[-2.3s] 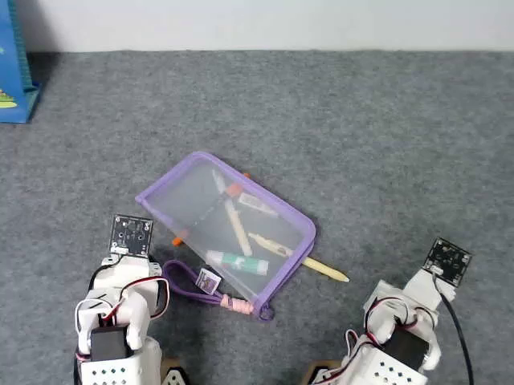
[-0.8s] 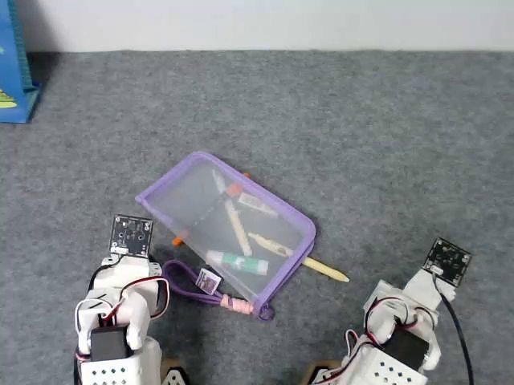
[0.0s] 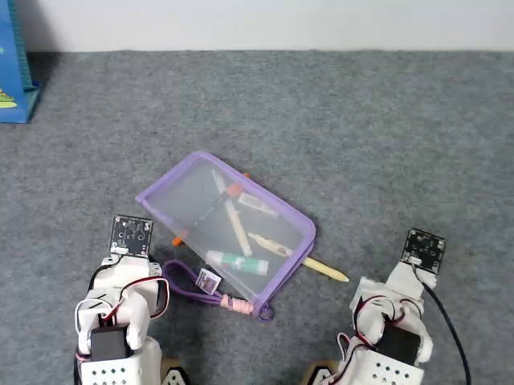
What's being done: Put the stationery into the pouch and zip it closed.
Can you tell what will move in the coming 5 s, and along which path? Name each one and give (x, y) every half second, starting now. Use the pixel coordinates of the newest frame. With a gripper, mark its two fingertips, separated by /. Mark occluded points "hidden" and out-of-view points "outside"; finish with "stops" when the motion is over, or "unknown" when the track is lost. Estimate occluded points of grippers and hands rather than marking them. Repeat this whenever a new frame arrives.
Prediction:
purple mesh zipper pouch: (227, 227) (227, 227) (227, 227) (227, 227) (199, 209) (191, 203) (189, 201) (188, 199) (192, 195) (197, 192) (197, 197)
right gripper: (385, 286)/(390, 288) (377, 282)/(383, 282) (358, 269)/(371, 265) (306, 260)/(328, 249) (261, 259)/(281, 243) (246, 260)/(267, 243) (238, 262)/(260, 243) (230, 264)/(254, 244) (235, 260)/(256, 242) (243, 254)/(259, 239) (243, 255)/(257, 239)

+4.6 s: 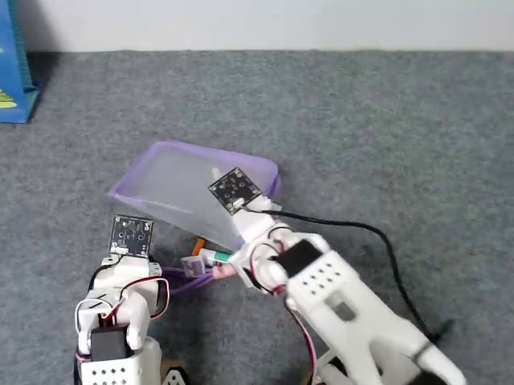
purple mesh zipper pouch: (198, 191) (197, 198) (194, 205) (194, 203) (186, 191) (184, 192) (186, 196) (188, 202) stops
right gripper: (244, 253)/(260, 239) (243, 255)/(256, 239) (255, 253)/(265, 237) (240, 263)/(259, 246) (222, 261)/(244, 245) (218, 257)/(245, 251) (218, 261)/(246, 258) (218, 266)/(247, 264) (218, 268)/(247, 265) (222, 268)/(249, 267) (228, 265)/(253, 262)

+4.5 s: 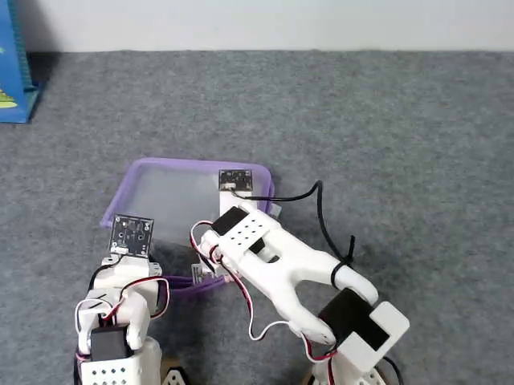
purple mesh zipper pouch: (188, 202) (187, 202) (186, 202) (185, 201) (185, 201) (185, 202) (185, 206) (186, 211) (186, 217) (184, 214) (181, 206)
left gripper: (141, 261)/(148, 261) (141, 261)/(148, 261) (141, 261)/(148, 261) (141, 261)/(148, 261) (141, 261)/(148, 261) (141, 261)/(148, 261) (141, 261)/(148, 261) (141, 261)/(148, 261) (141, 261)/(148, 261) (137, 260)/(143, 260) (124, 244)/(129, 244)
right gripper: (222, 268)/(249, 267) (228, 265)/(253, 262) (234, 261)/(258, 257) (240, 258)/(262, 252) (236, 265)/(257, 259) (238, 272)/(255, 266) (246, 275)/(259, 270) (251, 272)/(262, 266) (255, 269)/(265, 261) (247, 265)/(256, 255) (234, 251)/(245, 234)

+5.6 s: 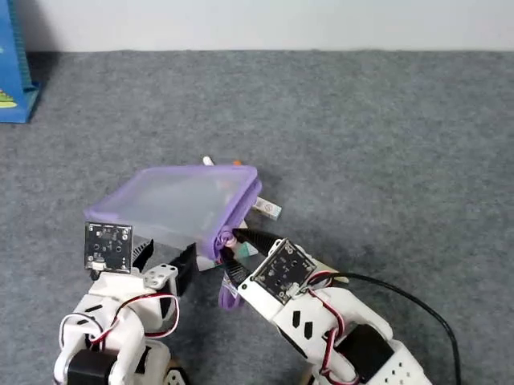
purple mesh zipper pouch: (177, 207) (177, 207) (169, 204) (150, 208) (145, 209) (145, 209) (145, 209) (145, 209) (146, 208) (147, 193) (148, 188)
left gripper: (153, 239)/(195, 243) (162, 240)/(207, 246) (158, 238)/(200, 243) (152, 238)/(165, 239) (128, 238)/(133, 238) (95, 239)/(99, 237) (94, 239)/(99, 237) (94, 239)/(99, 237) (95, 242)/(112, 237) (100, 247)/(153, 237) (107, 252)/(159, 241)
right gripper: (221, 249)/(233, 230) (220, 249)/(232, 231) (220, 249)/(230, 233) (224, 247)/(229, 241) (226, 273)/(230, 269) (213, 293)/(218, 288) (197, 295)/(202, 287) (190, 295)/(197, 287) (197, 274)/(203, 266) (186, 250)/(196, 239) (184, 248)/(194, 237)

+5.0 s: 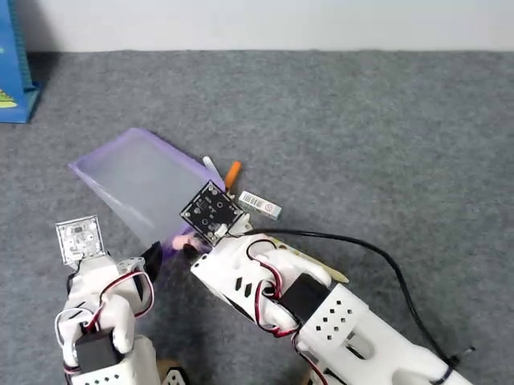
purple mesh zipper pouch: (148, 188) (158, 193) (158, 193) (158, 193) (159, 191) (159, 185) (157, 182) (156, 183) (155, 191) (159, 187) (179, 182)
left gripper: (107, 252)/(159, 241) (105, 255)/(158, 245) (105, 255)/(158, 244) (105, 255)/(158, 244) (104, 254)/(157, 242) (104, 249)/(158, 238) (118, 243)/(174, 238) (131, 240)/(185, 242) (130, 235)/(179, 245) (122, 240)/(163, 247) (123, 240)/(130, 239)
right gripper: (184, 248)/(194, 237) (231, 267)/(239, 257) (225, 270)/(233, 261) (218, 273)/(228, 264) (210, 270)/(220, 260) (201, 258)/(211, 248) (195, 249)/(207, 238) (188, 249)/(201, 237) (186, 261)/(199, 248) (192, 264)/(204, 251) (202, 267)/(213, 254)

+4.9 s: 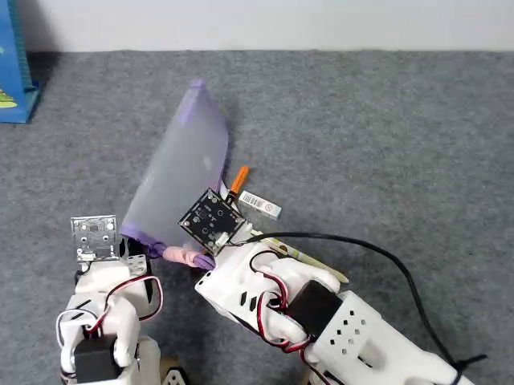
purple mesh zipper pouch: (179, 180) (181, 190) (182, 200) (183, 204) (183, 204) (183, 204) (183, 204) (181, 203) (178, 202) (175, 201) (173, 200)
left gripper: (123, 239)/(130, 238) (122, 242)/(128, 241) (122, 244)/(127, 244) (125, 248)/(144, 248) (130, 253)/(174, 251) (133, 255)/(186, 253) (127, 256)/(180, 251) (124, 257)/(176, 250) stops
right gripper: (198, 269)/(208, 256) (220, 258)/(230, 247) (242, 247)/(253, 238) (258, 239)/(269, 231) (270, 233)/(281, 226) (289, 231)/(305, 225) (272, 238)/(290, 229) (252, 247)/(269, 233) (236, 254)/(252, 237) (222, 259)/(237, 240) (221, 256)/(234, 238)

